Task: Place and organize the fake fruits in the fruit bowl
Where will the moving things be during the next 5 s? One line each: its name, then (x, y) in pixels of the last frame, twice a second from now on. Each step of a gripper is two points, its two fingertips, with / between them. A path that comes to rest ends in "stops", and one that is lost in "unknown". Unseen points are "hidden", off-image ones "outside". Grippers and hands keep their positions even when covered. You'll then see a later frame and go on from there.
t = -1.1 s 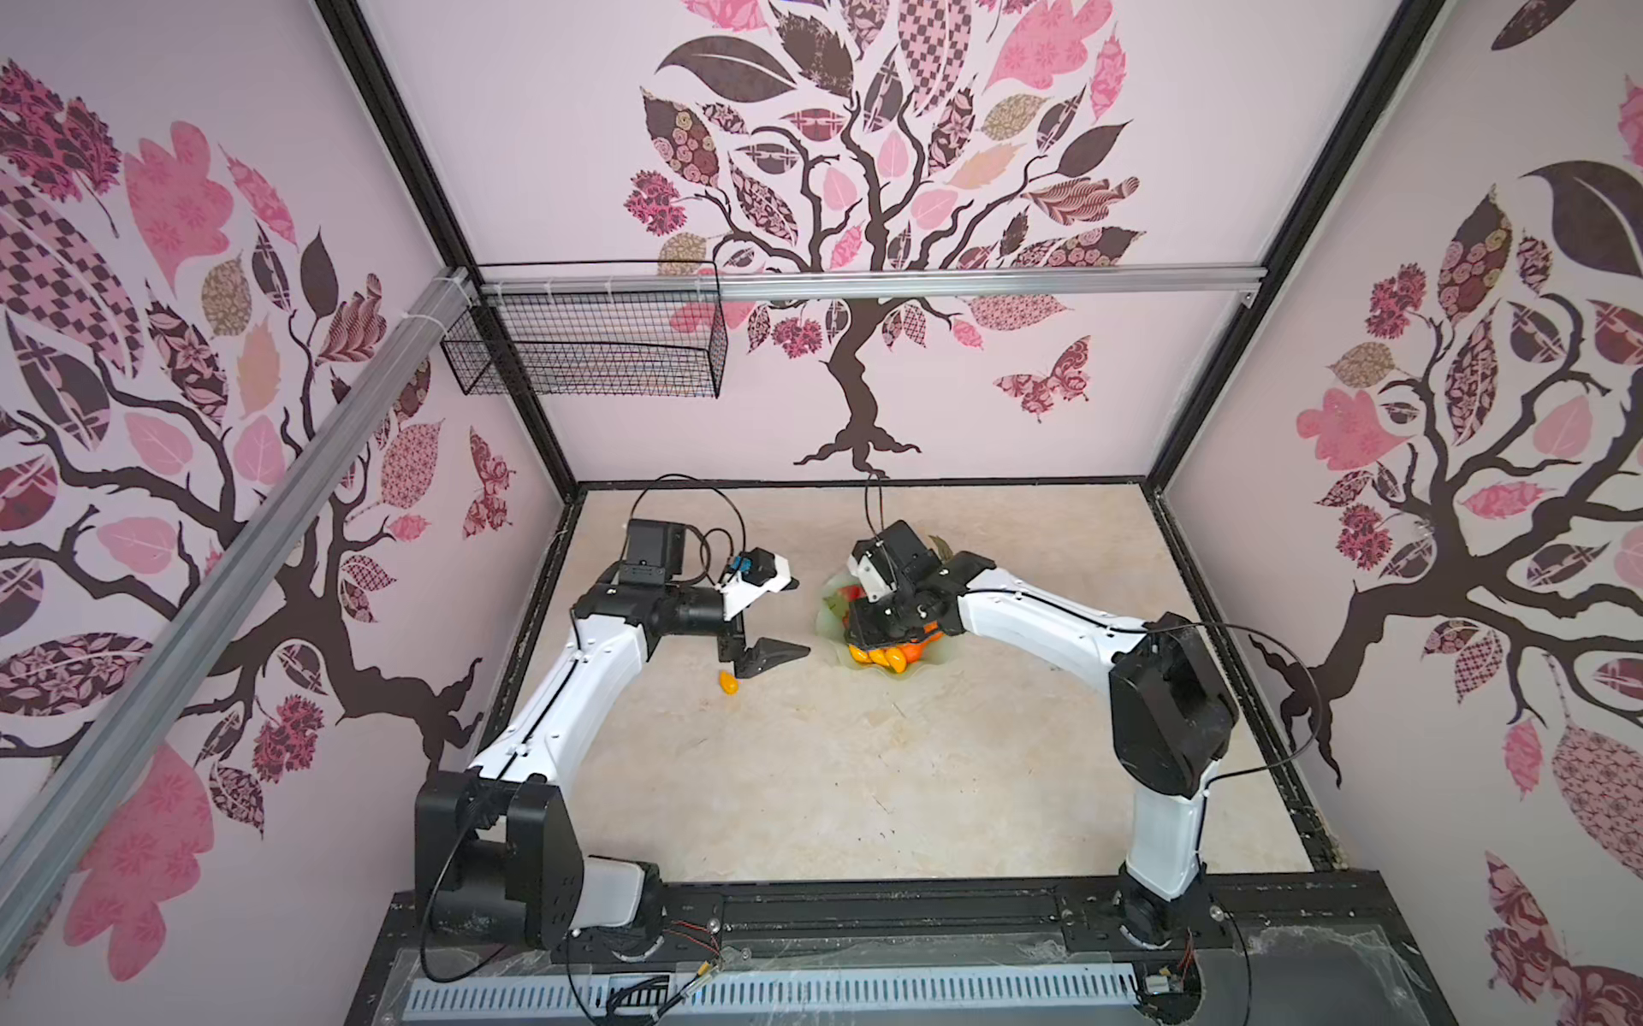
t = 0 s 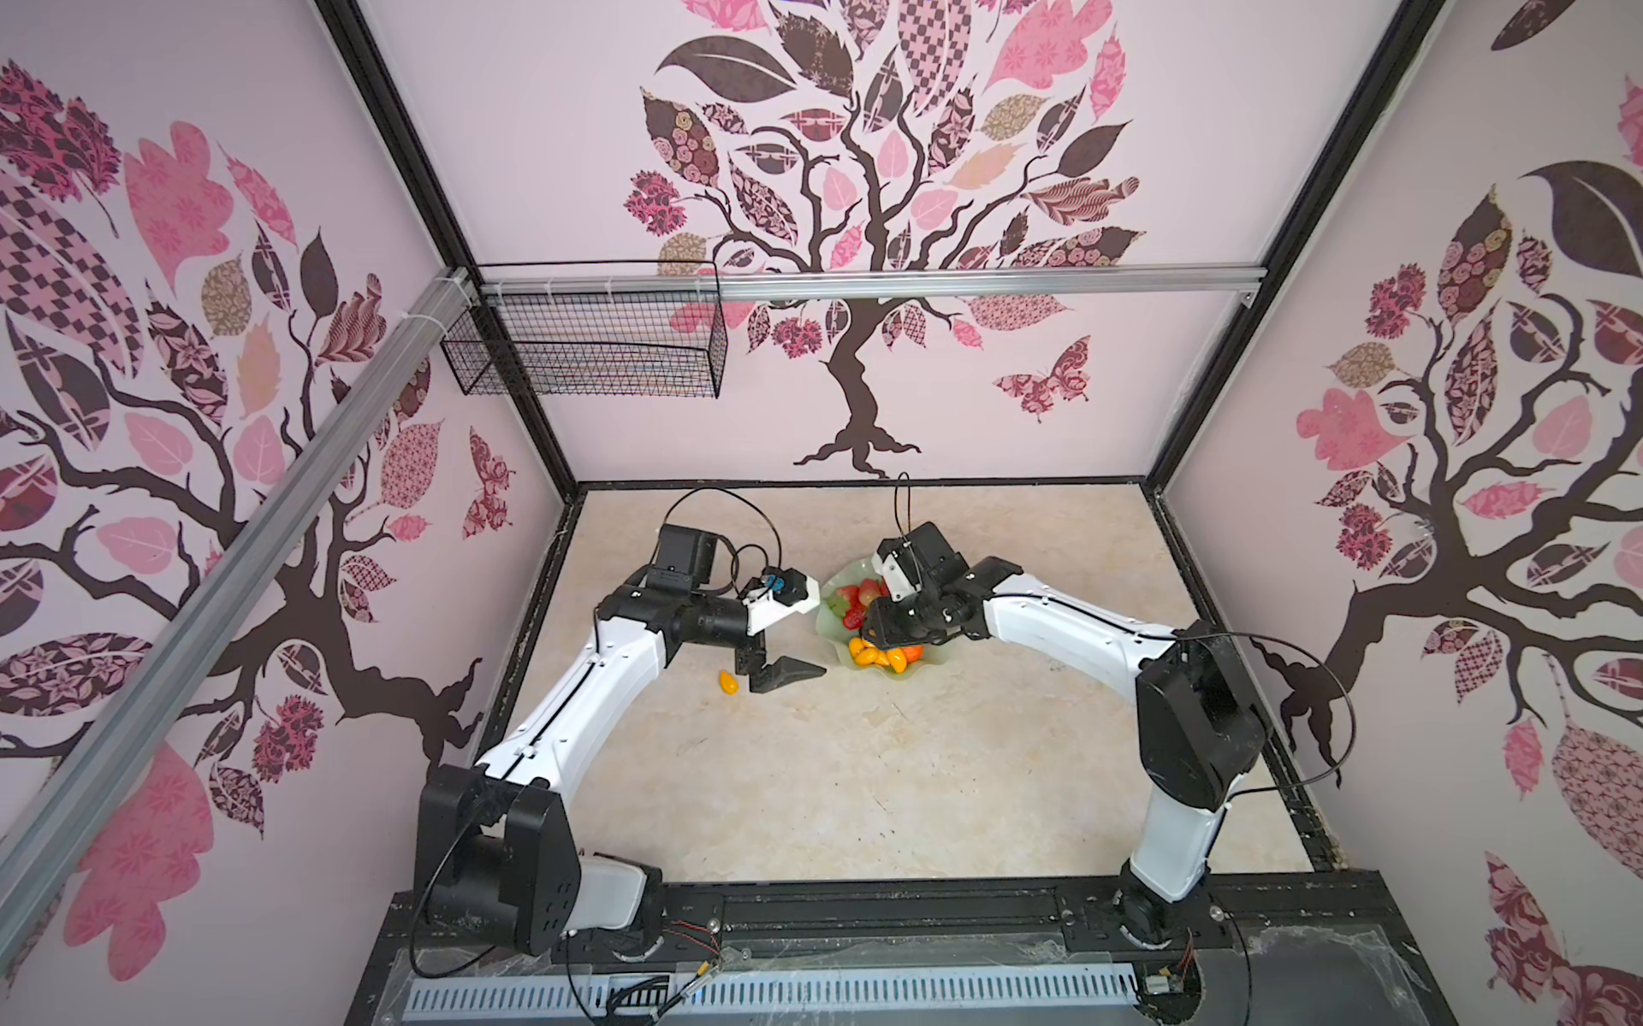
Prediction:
robot's left gripper: (817, 604)/(823, 672) (736, 570)/(757, 632) (705, 567)/(731, 626) (705, 569)/(731, 628) (706, 569)/(732, 627) (706, 568)/(732, 626) (706, 567)/(732, 625) (706, 567)/(732, 624) (706, 564)/(732, 622) (724, 554)/(748, 614) (784, 573)/(801, 635)
robot's right gripper: (863, 636)/(883, 634) (797, 639)/(818, 633) (749, 667)/(771, 661) (710, 678)/(735, 671) (712, 687)/(738, 679) (712, 689)/(738, 680) (711, 688)/(734, 680) (717, 687)/(734, 681) (726, 685)/(740, 681) (767, 628)/(781, 626) (840, 622)/(854, 622)

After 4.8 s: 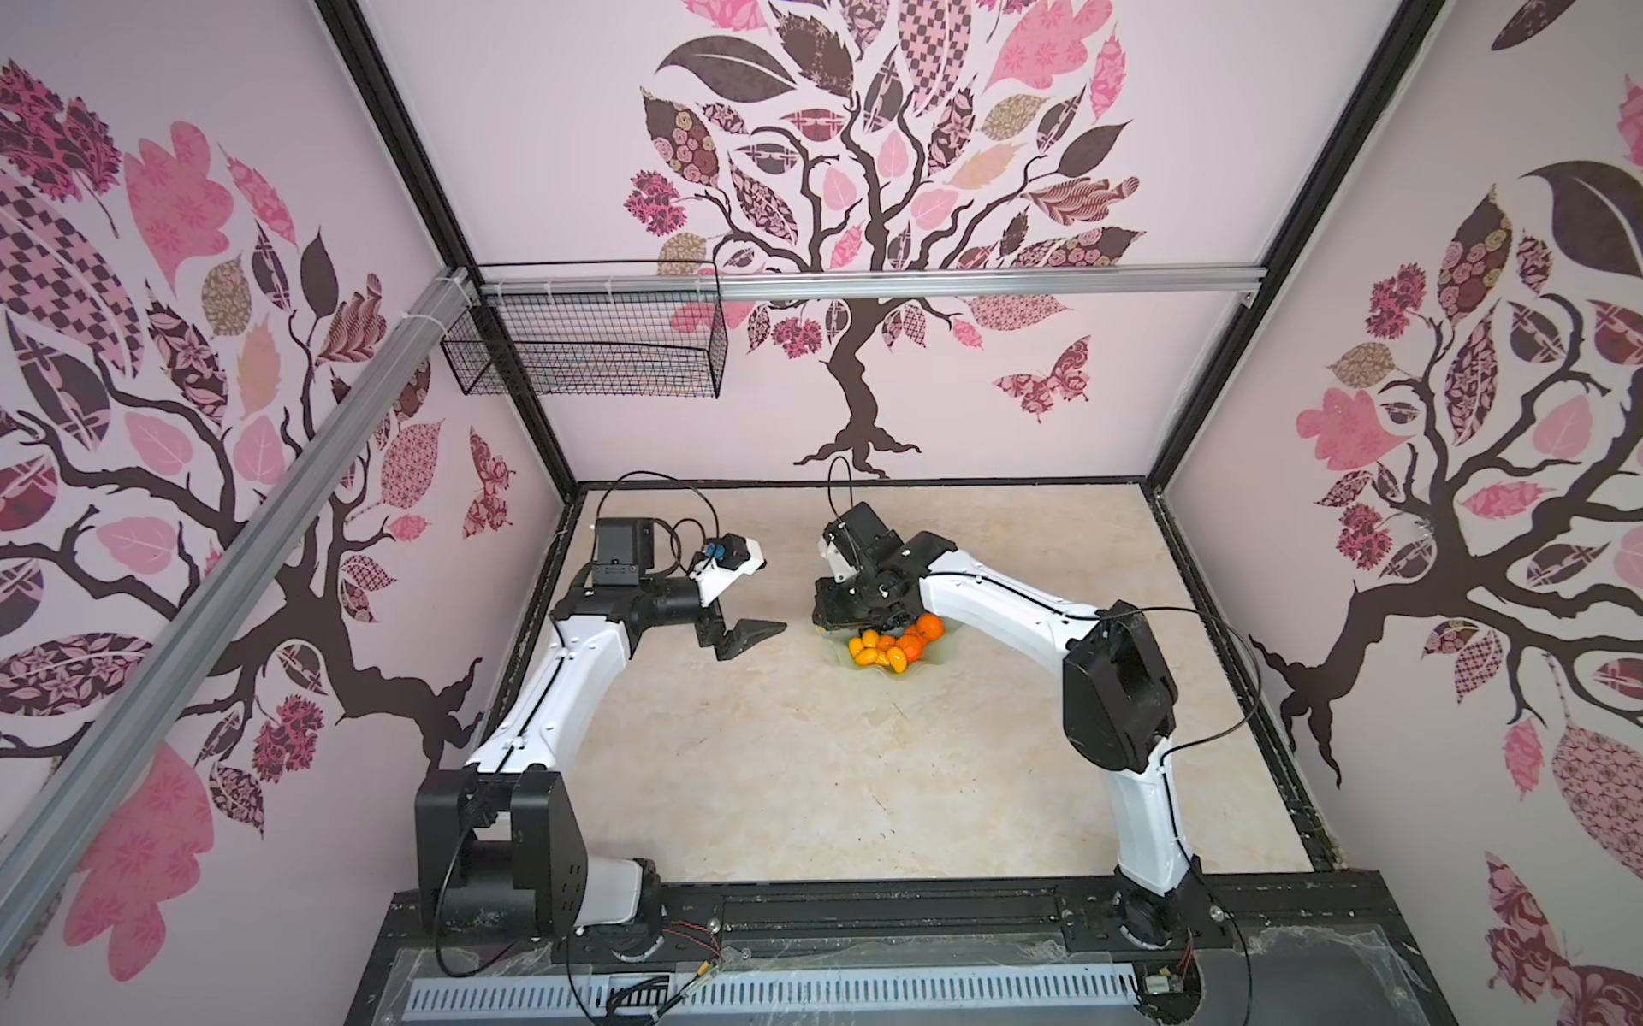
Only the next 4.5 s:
robot's left gripper: (764, 564)/(784, 626) (802, 587)/(816, 648) (801, 586)/(815, 648) (802, 583)/(816, 645) (804, 563)/(838, 621) (703, 587)/(770, 610) (623, 618)/(691, 614) stops
robot's right gripper: (813, 619)/(827, 618) (849, 622)/(863, 622) (840, 624)/(857, 624) (840, 617)/(860, 616) (889, 608)/(935, 602) (947, 648)/(1008, 644) (1009, 612)/(1073, 617) (1035, 616)/(1096, 622) stops

